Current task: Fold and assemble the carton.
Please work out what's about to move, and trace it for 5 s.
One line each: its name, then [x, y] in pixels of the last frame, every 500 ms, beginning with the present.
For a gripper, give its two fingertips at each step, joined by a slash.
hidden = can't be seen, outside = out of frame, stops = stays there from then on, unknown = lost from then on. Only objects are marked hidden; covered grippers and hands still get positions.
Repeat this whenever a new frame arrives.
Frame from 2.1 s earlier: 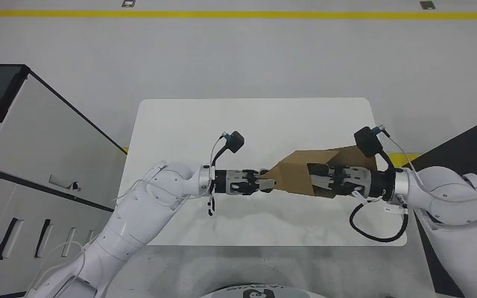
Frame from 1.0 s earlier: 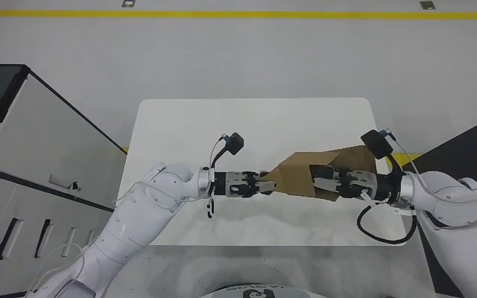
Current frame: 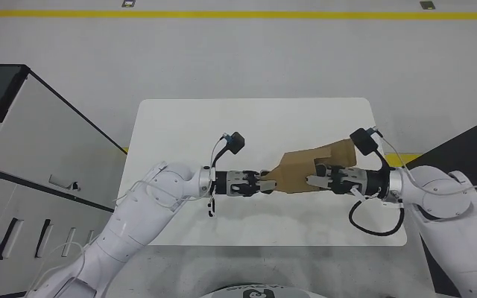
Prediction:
brown cardboard carton: [312, 168] [306, 168] [310, 169] [320, 162] [333, 158] [329, 160] [323, 166] [320, 169] stops
robot's left gripper: [278, 185]/[278, 185] [277, 186]/[278, 189] [268, 172]/[273, 198] [264, 170]/[271, 196] [269, 169]/[271, 200] [282, 182]/[282, 183] [300, 181]/[300, 182] [306, 178]/[307, 178] [305, 176]/[305, 177] [306, 178]/[306, 179] [295, 168]/[295, 168]
robot's right gripper: [305, 179]/[306, 176] [304, 174]/[304, 174] [314, 171]/[314, 171] [330, 163]/[330, 163] [349, 155]/[348, 155] [344, 154]/[344, 154] [336, 164]/[336, 164] [331, 169]/[331, 169] [329, 170]/[328, 170] [325, 173]/[325, 173] [333, 168]/[333, 168]

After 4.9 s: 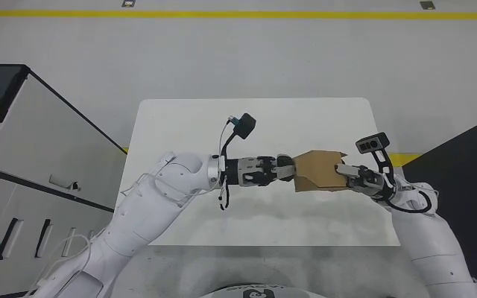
brown cardboard carton: [321, 171] [318, 168] [323, 172] [325, 168] [323, 166] [322, 167] [319, 170] [316, 172] [316, 171] [317, 173] [313, 178]
robot's left gripper: [298, 170]/[298, 170] [289, 163]/[289, 163] [291, 171]/[291, 171] [288, 169]/[288, 169] [294, 175]/[294, 175] [306, 186]/[306, 187] [302, 183]/[302, 183] [300, 184]/[300, 185] [295, 179]/[296, 180] [291, 176]/[291, 176] [298, 185]/[299, 186]
robot's right gripper: [332, 169]/[331, 169] [329, 167]/[329, 167] [329, 169]/[329, 170] [333, 165]/[333, 165] [333, 166]/[333, 166] [335, 166]/[335, 166] [328, 171]/[328, 171] [326, 173]/[325, 173] [328, 170]/[328, 170] [325, 174]/[325, 174] [320, 181]/[320, 181]

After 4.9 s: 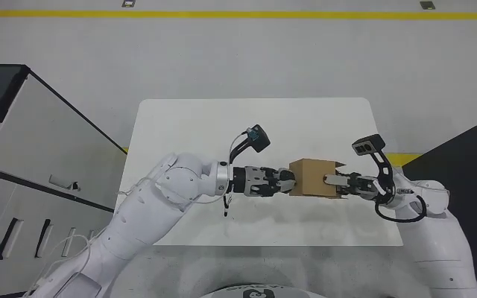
robot's left gripper: [298, 185]/[298, 185] [299, 187]/[299, 187] [300, 185]/[300, 186] [294, 176]/[294, 177] [298, 181]/[298, 181] [301, 181]/[301, 181] [302, 184]/[302, 184] [306, 188]/[307, 188] [298, 178]/[298, 179] [289, 176]/[290, 177] [275, 162]/[292, 199]
robot's right gripper: [321, 180]/[321, 180] [317, 181]/[317, 181] [316, 182]/[316, 182] [316, 182]/[316, 182] [313, 183]/[312, 183] [311, 182]/[311, 183] [312, 181]/[312, 181] [310, 185]/[310, 185] [314, 183]/[314, 183] [319, 180]/[319, 180] [316, 179]/[316, 179]

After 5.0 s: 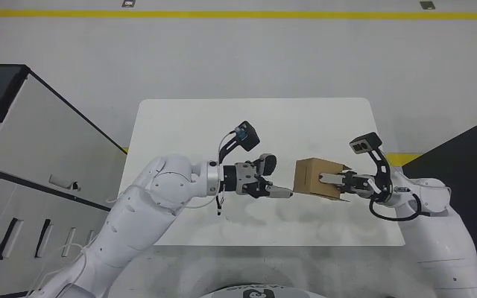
brown cardboard carton: [319, 178] [321, 177] [318, 180] [313, 180] [306, 180] [301, 180] [301, 179] [301, 178] [303, 176] [304, 175] [307, 175]
robot's left gripper: [275, 162]/[292, 199] [275, 162]/[294, 202] [271, 168]/[294, 191] [273, 178]/[294, 182] [280, 180]/[297, 182] [280, 179]/[296, 180] [284, 180]/[298, 180] [284, 179]/[298, 179] [284, 177]/[297, 177] stops
robot's right gripper: [316, 179]/[316, 179] [316, 178]/[316, 178] [311, 181]/[311, 181] [306, 185]/[305, 185] [298, 181]/[298, 181] [292, 182]/[292, 182] [292, 182]/[292, 182] [293, 180]/[293, 180] [295, 178]/[294, 178] [295, 176]/[295, 176] [306, 173]/[297, 172]

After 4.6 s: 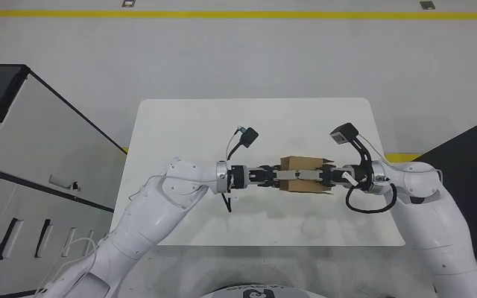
brown cardboard carton: [304, 174] [307, 175] [310, 175] [313, 176] [314, 174] [314, 173] [313, 172] [310, 172] [305, 171] stops
robot's left gripper: [287, 176]/[297, 175] [287, 175]/[296, 174] [290, 177]/[293, 173] [293, 177]/[292, 170] [296, 177]/[287, 168] stops
robot's right gripper: [296, 175]/[296, 175] [310, 172]/[300, 171] [332, 166]/[331, 166] [351, 162]/[351, 162] [351, 159]/[351, 159] [344, 161]/[344, 161] [325, 169]/[325, 169] [309, 172]/[309, 172] [297, 172]/[297, 172] [291, 172]/[291, 172] [287, 172]/[287, 171]

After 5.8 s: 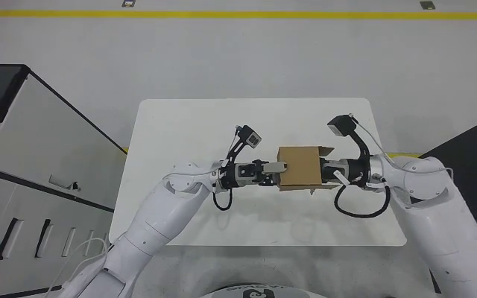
robot's right gripper: [286, 170]/[286, 170] [286, 167]/[286, 167] [309, 168]/[307, 165] [345, 155]/[342, 154] [342, 145]/[342, 145] [340, 136]/[340, 136] [321, 146]/[321, 146] [311, 155]/[311, 155] [309, 157]/[309, 157] [306, 160]/[306, 160] [306, 160]/[305, 160]

